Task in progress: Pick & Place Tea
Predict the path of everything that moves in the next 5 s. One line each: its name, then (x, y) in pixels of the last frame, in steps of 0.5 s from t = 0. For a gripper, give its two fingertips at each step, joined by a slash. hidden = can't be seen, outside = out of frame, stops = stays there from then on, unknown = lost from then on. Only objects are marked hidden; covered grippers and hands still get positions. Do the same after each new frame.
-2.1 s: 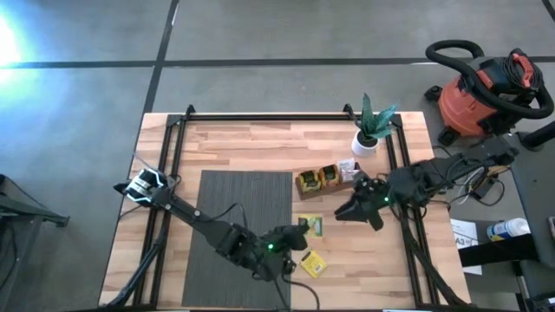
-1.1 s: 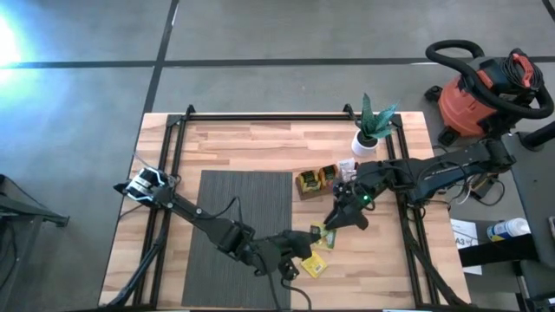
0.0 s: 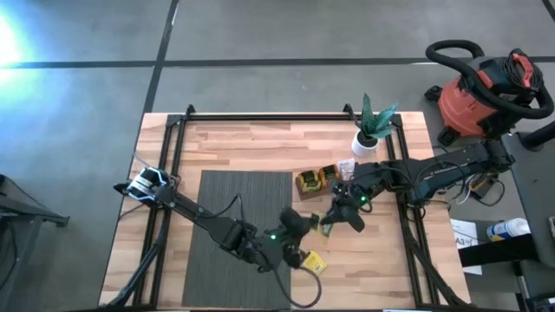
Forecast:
yellow-green tea packet: (322, 224) (324, 206) (327, 189) (324, 188) (321, 190) (320, 190) (320, 191) (315, 197) (314, 196) (314, 196) hidden
robot's left gripper: (318, 220)/(317, 224) (300, 200)/(305, 205) (301, 187)/(305, 191) (305, 189)/(306, 193) (313, 189)/(315, 194) (316, 191)/(316, 191) (315, 193)/(316, 193) (311, 198)/(311, 198) stops
robot's right gripper: (321, 225)/(321, 225) (320, 191)/(320, 191) (329, 185)/(329, 184) (325, 190)/(325, 190) (323, 190)/(323, 190) (323, 190)/(323, 190) (324, 197)/(325, 190) (336, 200)/(337, 188) (320, 196)/(320, 183) (314, 198)/(314, 190) (314, 195)/(314, 195)

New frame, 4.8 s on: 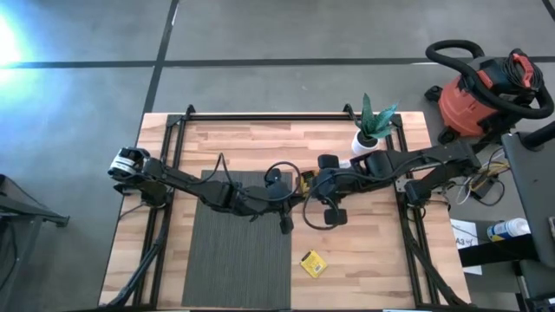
robot's left gripper: (307, 197)/(307, 197) (301, 193)/(303, 197) (288, 209)/(292, 215) (285, 211)/(289, 217) (286, 207)/(289, 212) (285, 205)/(289, 211) (286, 206)/(289, 212) (289, 227)/(292, 233) (306, 258)/(308, 263) (302, 263)/(305, 268) (301, 252)/(304, 257)
robot's right gripper: (314, 196)/(314, 193) (317, 191)/(317, 191) (316, 188)/(316, 188) (314, 185)/(314, 185) (313, 188)/(313, 188) (313, 186)/(313, 186) (317, 188)/(315, 182) (331, 230)/(330, 223) (327, 267)/(326, 261) (323, 274)/(323, 270) (318, 273)/(318, 269)

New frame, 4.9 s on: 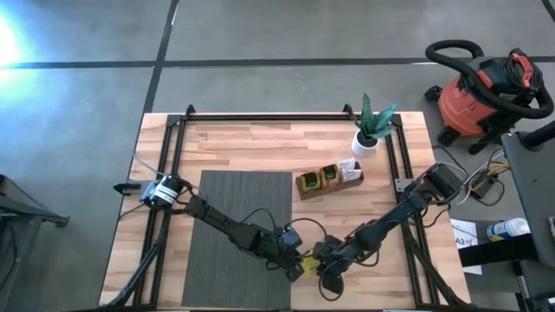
yellow tea packet: (310, 264) (308, 263) (305, 256) (303, 246) (295, 240) (316, 239) (320, 242) (322, 240) (323, 238) stops
robot's left gripper: (300, 256)/(303, 261) (301, 249)/(304, 254) (300, 253)/(302, 258) (301, 247)/(301, 247) (294, 237)/(294, 237) (313, 239)/(312, 239) (318, 238)/(318, 238) (320, 235)/(320, 235) (320, 236)/(320, 236) (322, 231)/(322, 231) (324, 230)/(323, 230)
robot's right gripper: (318, 273)/(318, 269) (317, 271)/(317, 267) (309, 262)/(310, 259) (310, 260)/(310, 257) (321, 236)/(321, 233) (326, 221)/(324, 216) (326, 230)/(322, 224) (324, 235)/(321, 230) (328, 235)/(325, 231) stops

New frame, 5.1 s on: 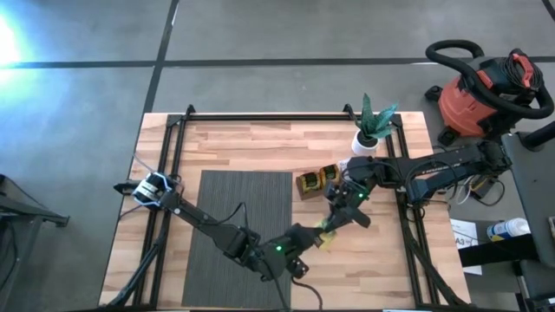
yellow tea packet: (324, 235) (319, 197) (319, 166) (342, 164) (344, 167) (344, 166) (340, 165) (336, 166) (322, 179) (315, 190) (314, 189)
robot's left gripper: (323, 228)/(322, 229) (297, 204)/(300, 207) (294, 194)/(299, 198) (321, 175)/(325, 178) (330, 165)/(333, 167) (328, 163)/(331, 165) (332, 160)/(335, 162) (334, 163)/(334, 163) (319, 172)/(319, 172) (315, 190)/(315, 190) (313, 190)/(313, 190)
robot's right gripper: (325, 232)/(325, 232) (316, 217)/(316, 216) (320, 165)/(320, 164) (344, 165)/(344, 165) (343, 171)/(343, 171) (346, 168)/(346, 168) (339, 167)/(340, 167) (337, 169)/(337, 168) (333, 189)/(336, 183) (341, 191)/(344, 182) (327, 185)/(328, 175)

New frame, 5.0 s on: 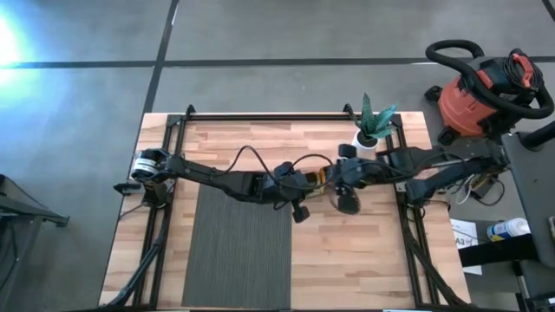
robot's left gripper: (313, 190)/(313, 190) (310, 183)/(310, 183) (312, 186)/(312, 186) (311, 185)/(311, 186) (299, 185)/(301, 189) (292, 190)/(295, 194) (287, 186)/(290, 190) (279, 183)/(282, 186) (270, 175)/(273, 179) (265, 171)/(268, 175) (260, 166)/(263, 170)
robot's right gripper: (327, 185)/(328, 175) (318, 189)/(317, 179) (316, 188)/(316, 182) (315, 187)/(315, 187) (317, 183)/(317, 183) (316, 186)/(316, 186) (313, 184)/(313, 184) (312, 186)/(312, 186) (313, 188)/(313, 184) (318, 185)/(318, 176) (332, 173)/(334, 165)

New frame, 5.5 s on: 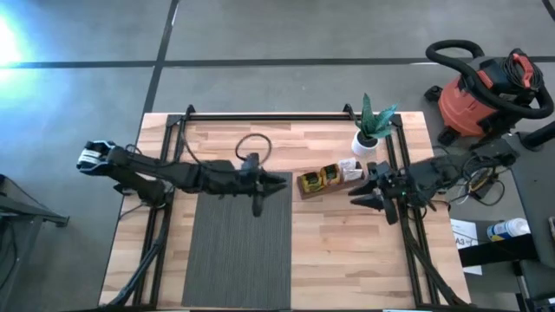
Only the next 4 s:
robot's left gripper: (287, 183)/(288, 187) (248, 167)/(247, 170) (229, 179)/(229, 182) (228, 180)/(228, 183) (225, 179)/(225, 182) (220, 182)/(220, 186) stops
robot's right gripper: (350, 202)/(348, 195) (364, 195)/(360, 188) (356, 202)/(354, 197) stops

